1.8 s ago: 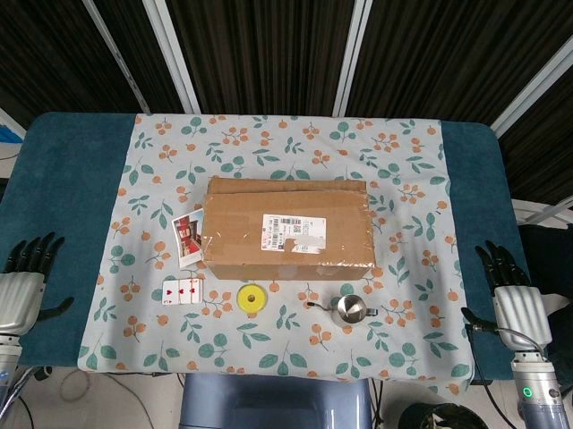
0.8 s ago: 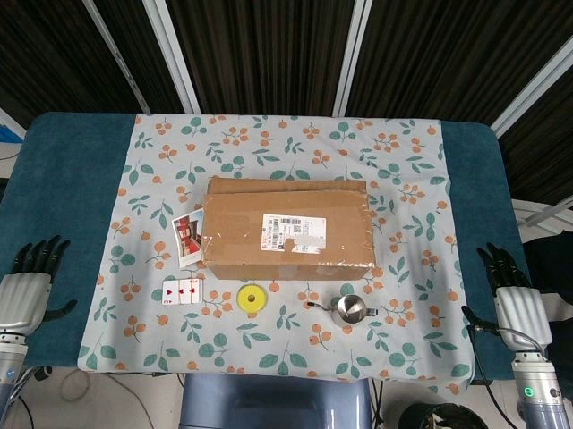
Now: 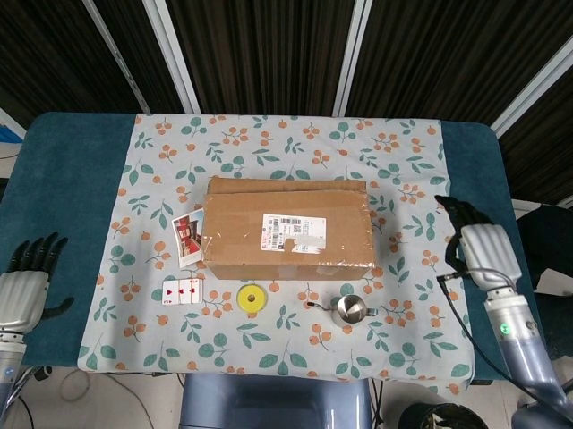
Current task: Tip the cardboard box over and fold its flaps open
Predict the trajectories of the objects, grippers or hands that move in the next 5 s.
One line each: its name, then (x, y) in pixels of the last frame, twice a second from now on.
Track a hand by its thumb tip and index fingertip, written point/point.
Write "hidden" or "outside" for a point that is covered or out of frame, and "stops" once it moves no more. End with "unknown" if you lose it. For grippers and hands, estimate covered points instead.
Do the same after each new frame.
brown cardboard box: (288, 230) (288, 230) (288, 230) (288, 230) (288, 230) (288, 230) (288, 230) (288, 230) (288, 230) (287, 235) (287, 250)
right robot hand: (453, 238)/(436, 197) (383, 179)/(364, 173) (349, 181)/(334, 176) (346, 190)/(334, 187) (342, 193)/(330, 186) (332, 190)/(319, 185) (333, 192)/(321, 188) (338, 201)/(326, 195) (338, 224)/(326, 219) (341, 254)/(327, 251) (354, 272)/(341, 265)

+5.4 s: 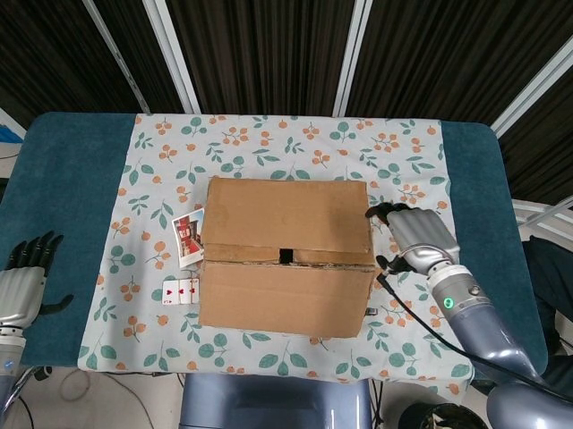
brown cardboard box: (287, 250) (287, 250) (287, 250) (287, 250) (287, 250) (287, 248) (286, 246) (286, 245) (286, 245) (285, 241) (285, 219)
left robot hand: (72, 296)/(62, 236) (77, 290)/(69, 229) (129, 257)/(129, 194) (190, 247)/(201, 184) (227, 249)/(245, 188) (229, 243)/(247, 188) (230, 240)/(249, 188) (233, 235)/(253, 187) (242, 214)/(264, 170) (254, 171)/(275, 126) (257, 141)/(276, 94)
right robot hand: (379, 258)/(367, 214) (462, 263)/(475, 199) (472, 280)/(493, 225) (470, 284)/(494, 231) (471, 283)/(497, 230) (471, 282)/(498, 230) (472, 282)/(499, 230) (472, 282)/(501, 230) (474, 281)/(504, 230) (476, 281)/(507, 230) (478, 280)/(511, 231)

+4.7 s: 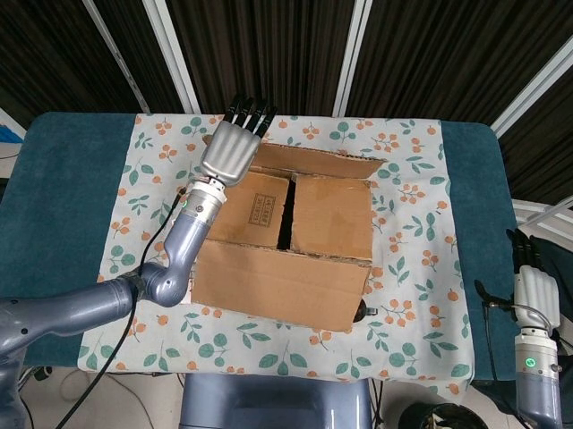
brown cardboard box: (285, 233) (286, 210) (286, 202) (286, 199) (288, 196) (290, 191) (280, 213) (278, 217) stops
left robot hand: (254, 156)/(276, 108) (259, 131)/(276, 85) (269, 122)/(290, 77) (273, 117)/(294, 71) (284, 119)/(304, 73) (285, 111)/(303, 63) (288, 121)/(310, 76) (266, 133)/(292, 93) (210, 159)/(234, 121) (233, 188)/(255, 163) (265, 208)/(287, 190)

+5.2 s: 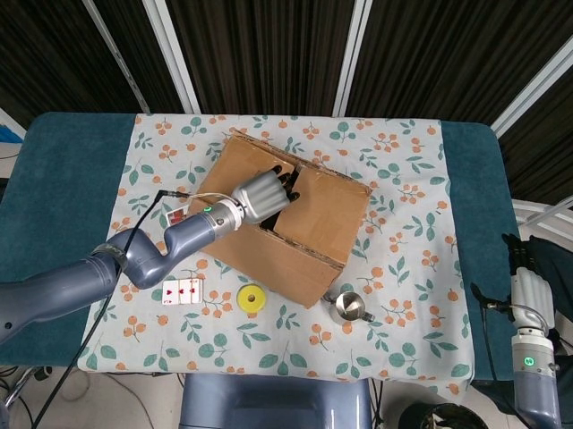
brown cardboard box: (278, 217) (277, 217) (273, 216) (273, 214) (271, 212) (267, 210) (264, 210) (270, 216) stops
left robot hand: (275, 213)/(297, 196) (279, 216)/(302, 200) (274, 210)/(296, 194) (270, 193)/(291, 176) (247, 173)/(266, 154) (198, 160)/(215, 139) (136, 169)/(153, 144) (104, 194)/(115, 152) (71, 252)/(59, 193) (65, 269)/(48, 214) (66, 269)/(48, 214)
right robot hand: (473, 284)/(503, 235) (473, 284)/(503, 235) (473, 283)/(503, 234) (473, 283)/(504, 234) (475, 281)/(505, 233) (474, 281)/(505, 233) (472, 280)/(503, 233) (471, 275)/(501, 224) (451, 249)/(467, 191) (384, 206)/(375, 164) (308, 192)/(290, 178)

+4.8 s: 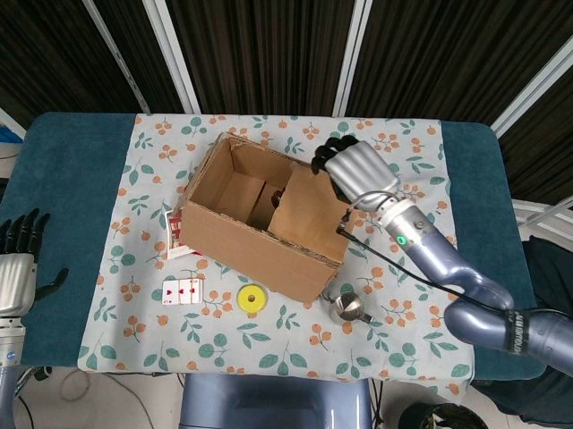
right robot hand: (335, 186)/(314, 172) (268, 200)/(253, 188) (271, 206)/(258, 194) (275, 208)/(262, 197) (281, 200)/(267, 188) (295, 193)/(280, 180) (321, 185)/(305, 172) (353, 180)/(338, 166) (395, 188)/(379, 173) (421, 201)/(404, 179) (446, 233)/(435, 191)

